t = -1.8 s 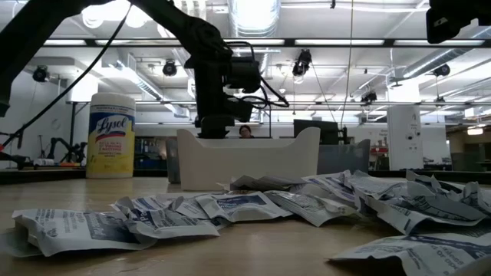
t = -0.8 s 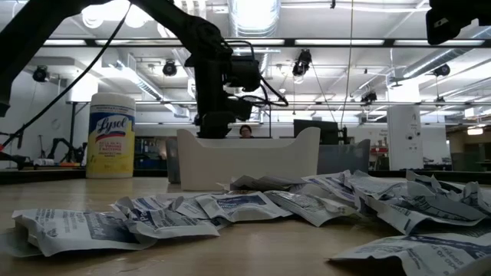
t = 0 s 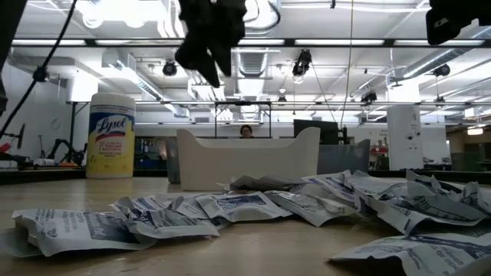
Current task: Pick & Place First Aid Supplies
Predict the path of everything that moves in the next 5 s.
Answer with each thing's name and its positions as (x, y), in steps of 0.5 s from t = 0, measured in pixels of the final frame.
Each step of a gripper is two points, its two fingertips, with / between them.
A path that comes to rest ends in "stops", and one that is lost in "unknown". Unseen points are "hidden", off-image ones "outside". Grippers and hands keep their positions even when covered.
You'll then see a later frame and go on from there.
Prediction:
white and blue first aid packet: (172, 224) (172, 224) (172, 224) (172, 224) (172, 224) (172, 224) (172, 224) (175, 225) (184, 227) (189, 227) (183, 224)
white and blue first aid packet: (84, 230) (84, 230) (84, 230) (84, 230) (84, 230) (84, 230) (84, 230) (87, 229) (94, 227) (102, 223) (102, 221)
glossy packet with black lettering: (52, 238) (52, 238) (52, 238) (52, 238) (52, 238) (52, 238) (52, 238) (54, 236) (58, 232) (68, 228) (77, 225)
robot's left gripper: (216, 85)/(226, 76) (198, 49)/(219, 26) (144, 94)/(188, 56) (91, 188)/(133, 169) (123, 185)/(174, 166) (147, 188)/(188, 174) (118, 191)/(168, 182) (109, 219)/(163, 211) (111, 222)/(165, 214) (113, 221)/(158, 215) (117, 219)/(149, 217)

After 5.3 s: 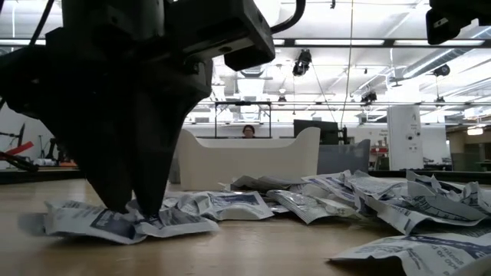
white and blue first aid packet: (173, 222) (176, 219) (176, 219) (179, 215) (194, 195) (238, 140) (280, 69) (247, 65) (228, 79) (227, 113) hidden
white and blue first aid packet: (94, 222) (97, 221) (99, 219) (102, 217) (108, 221) stops
robot's left gripper: (118, 213)/(149, 210) (127, 210)/(158, 207) (127, 211)/(158, 209) (146, 209)/(157, 207) (157, 206)/(157, 206) (207, 157)/(207, 157) (248, 65)/(248, 65) (233, 59)/(233, 59) (223, 83)/(223, 83) (226, 110)/(226, 110) (215, 147)/(215, 147)

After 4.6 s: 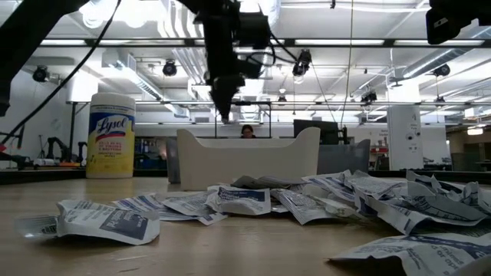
white plastic bin: (249, 161) (249, 161) (249, 161) (249, 161) (249, 161) (249, 161) (249, 161) (253, 161) (266, 161) (274, 161) (275, 161)
robot's left gripper: (224, 119)/(224, 119) (215, 150)/(215, 150) (213, 155)/(213, 155) (217, 150)/(218, 153) (209, 116)/(213, 117) (183, 101)/(192, 99) (146, 116)/(153, 118) (168, 146)/(171, 146) (187, 146)/(191, 145) (161, 140)/(165, 139) (167, 75)/(172, 67)

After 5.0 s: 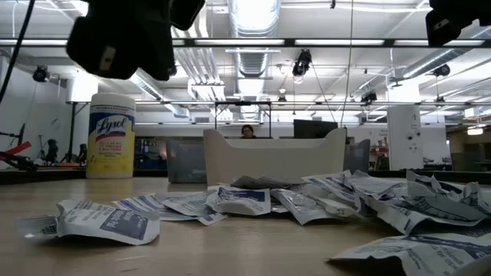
white and blue first aid packet: (108, 222) (108, 222) (108, 222) (108, 222) (108, 222) (108, 222) (110, 221) (117, 219) (129, 225) (162, 171) (200, 100)
glossy packet with black lettering: (73, 224) (73, 224) (73, 224) (73, 224) (73, 224) (73, 224) (76, 223) (89, 218) (120, 211) (125, 213) (124, 217)
robot's left gripper: (167, 75)/(172, 67) (90, 92)/(101, 79) (73, 167)/(88, 161) (70, 166)/(87, 163) (43, 171)/(62, 167) (20, 175)/(72, 165) (39, 209)/(91, 198) (41, 239)/(85, 231) (73, 232)/(85, 229) (88, 191)/(88, 191) (226, 62)/(226, 62)

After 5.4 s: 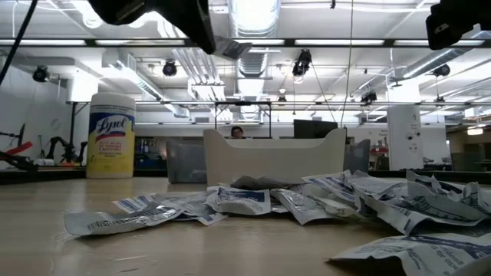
white and blue first aid packet: (228, 48) (218, 72) (215, 99) (216, 120) (216, 123) (215, 129) hidden hidden hidden hidden hidden
robot's left gripper: (212, 50)/(212, 50) (201, 71)/(201, 71) (205, 94)/(205, 94) (206, 117)/(206, 117) (204, 120)/(204, 120) (204, 127)/(204, 127) (202, 136)/(202, 136) (206, 149)/(206, 149) (202, 148)/(212, 145) (201, 91)/(214, 80) (159, 54)/(183, 38)
robot's right gripper: (441, 5)/(434, 10) outside/(433, 4) outside/(428, 5) (400, 40)/(397, 44) (386, 64)/(385, 66) (386, 68)/(384, 71) (383, 79)/(381, 82) stops

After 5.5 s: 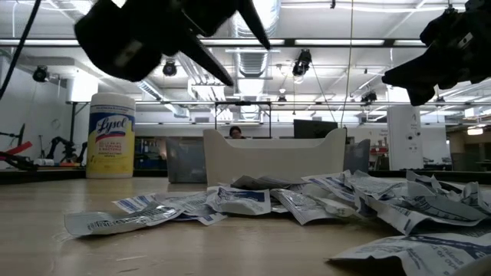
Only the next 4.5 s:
white and blue first aid packet: (239, 201) (239, 201) (239, 201) (239, 201) (239, 201) (245, 202) (247, 202) (257, 191) (270, 178) (266, 171)
glossy packet with black lettering: (123, 220) (123, 220) (123, 220) (123, 220) (123, 220) (106, 225) (102, 225) stops
white packet with fine print: (192, 204) (192, 204) (192, 204) (192, 204) (192, 204) (187, 201) (186, 196) (201, 196) (219, 196) (220, 193)
shiny clear-backed packet: (302, 206) (302, 206) (302, 206) (302, 206) (302, 206) (302, 202) (301, 198) (301, 196) (301, 195) (289, 199)
robot's left gripper: (232, 82)/(265, 53) (228, 140)/(254, 125) (222, 160)/(239, 152) (206, 177)/(221, 173) (216, 174)/(232, 171) (216, 202)/(231, 202) (214, 207)/(226, 208) (227, 201)/(228, 201) (253, 177)/(253, 177) (242, 161)/(242, 161)

